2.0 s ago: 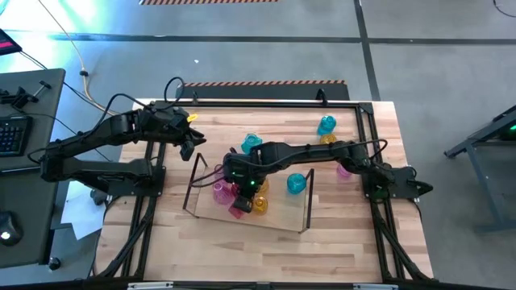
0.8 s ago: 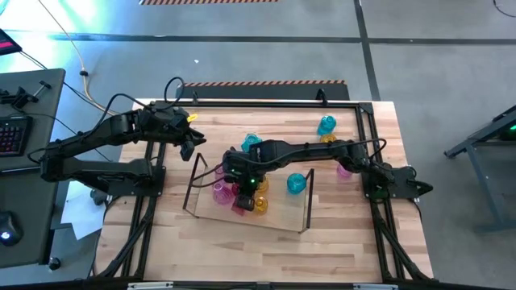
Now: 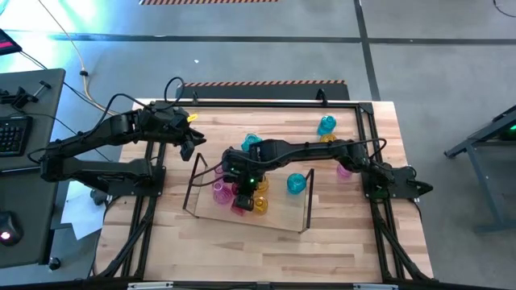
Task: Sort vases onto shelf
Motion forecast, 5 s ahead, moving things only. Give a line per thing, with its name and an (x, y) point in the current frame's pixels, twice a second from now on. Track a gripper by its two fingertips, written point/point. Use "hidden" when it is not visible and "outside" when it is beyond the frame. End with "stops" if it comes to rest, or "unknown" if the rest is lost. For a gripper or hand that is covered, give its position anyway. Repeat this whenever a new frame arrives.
robot's left gripper: (204, 136)/(206, 140) (204, 136)/(206, 140) (203, 140)/(205, 144) (202, 143)/(204, 147) (203, 148)/(204, 152) stops
robot's right gripper: (238, 202)/(238, 200) (235, 203)/(236, 200) (233, 208)/(234, 204) (231, 208)/(231, 208) (232, 210)/(232, 210) (234, 218)/(234, 218) (239, 214)/(239, 214) (237, 214)/(237, 214) (241, 211)/(241, 211) (242, 209)/(242, 209) (242, 205)/(242, 205)

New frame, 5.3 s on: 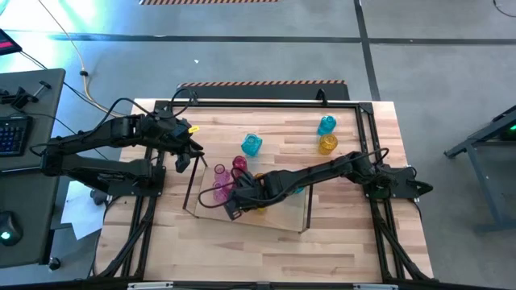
tall red glass vase: (240, 168) (240, 168) (240, 168) (240, 168) (240, 168) (241, 166) (234, 159) (218, 149) (209, 145) stops
robot's left gripper: (203, 149)/(204, 154) (203, 149)/(204, 154) (203, 149)/(204, 154) (203, 150)/(204, 154) (203, 150)/(204, 154) (203, 150)/(204, 154) (203, 150)/(204, 154) (202, 149)/(203, 154) (186, 141)/(188, 146) (181, 147)/(181, 151) (193, 142)/(193, 148)
robot's right gripper: (242, 202)/(242, 202) (243, 206)/(243, 206) (237, 211)/(237, 211) (230, 210)/(230, 210) (231, 208)/(231, 208) (235, 205)/(235, 205) (235, 205)/(235, 205) (236, 207)/(236, 207) (229, 193)/(229, 193) (228, 181)/(228, 181) (231, 179)/(231, 179)

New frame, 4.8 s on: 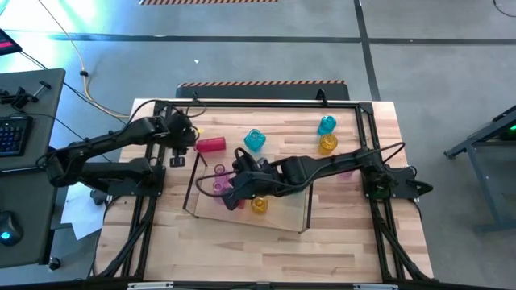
tall red glass vase: (209, 145) (208, 146) (209, 148) (208, 148) (207, 147) (206, 147) (199, 137) (188, 121) (184, 110) (192, 136) (201, 186)
robot's left gripper: (189, 144)/(189, 149) (193, 137)/(193, 148) (197, 142)/(197, 153) (202, 145)/(202, 156) (202, 146)/(202, 153) (193, 143)/(194, 150) (184, 134)/(185, 141) (168, 119)/(171, 126) (169, 115)/(172, 123) (177, 138)/(178, 147) (186, 179)/(183, 188)
robot's right gripper: (229, 180)/(229, 180) (232, 176)/(232, 176) (231, 177)/(231, 177) (232, 177)/(232, 177) (232, 177)/(232, 177) (232, 177)/(232, 177) (232, 177)/(232, 177) (236, 161)/(236, 161) (238, 147)/(238, 147) (242, 133)/(242, 133) (248, 115)/(248, 115)

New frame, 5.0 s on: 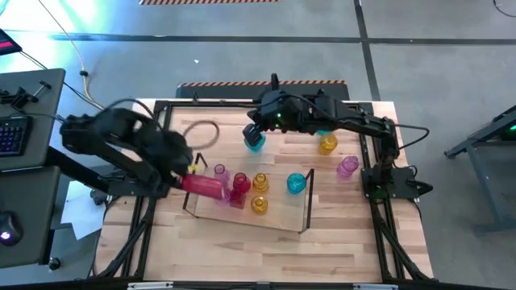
tall red glass vase: (201, 186) (214, 208) (225, 220) (226, 219) (226, 221) (226, 221) (227, 221) hidden hidden hidden hidden
robot's left gripper: (186, 179)/(183, 188) (196, 201)/(196, 211) (200, 212)/(200, 221) (201, 211)/(202, 220) (201, 212)/(201, 221) (206, 204)/(206, 213) (205, 207)/(204, 216) (215, 210)/(213, 218) (215, 202)/(213, 211) stops
robot's right gripper: (248, 115)/(248, 115) (246, 130)/(246, 130) (267, 143)/(267, 143) (275, 195)/(275, 195) (240, 213)/(240, 213) (246, 218)/(246, 218) (239, 222)/(239, 222) (237, 221)/(237, 221) (243, 227)/(243, 227) (243, 228)/(243, 228) (243, 220)/(243, 220)

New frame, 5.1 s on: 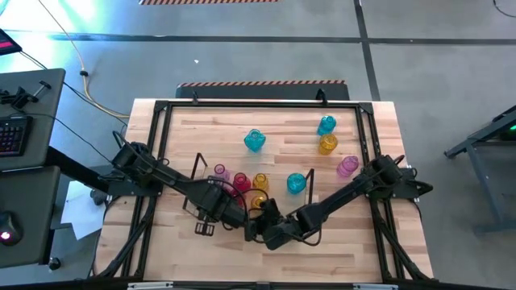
robot's left gripper: (211, 202)/(209, 211) (214, 203)/(212, 211) (221, 200)/(220, 209) (214, 202)/(213, 211) (213, 204)/(211, 213) (214, 205)/(212, 214) (216, 204)/(214, 214) (217, 203)/(215, 212) (219, 202)/(218, 212) (221, 202)/(220, 212) (224, 202)/(222, 214)

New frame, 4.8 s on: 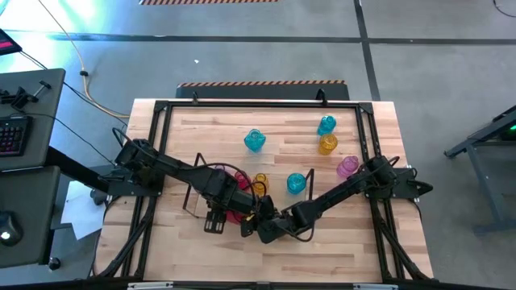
robot's left gripper: (223, 201)/(221, 214) (229, 201)/(227, 214) (229, 201)/(227, 214) (229, 201)/(227, 214) (231, 198)/(229, 211) (223, 196)/(220, 210) (200, 197)/(198, 211) (208, 204)/(207, 217) (219, 205)/(219, 218) (222, 205)/(222, 218) (215, 204)/(214, 217)
robot's right gripper: (241, 220)/(241, 220) (240, 220)/(240, 220) (239, 220)/(239, 220) (239, 218)/(239, 218) (237, 213)/(237, 213) (243, 200)/(243, 200) (265, 166)/(265, 166) (280, 145)/(280, 145) (289, 133)/(289, 133) stops

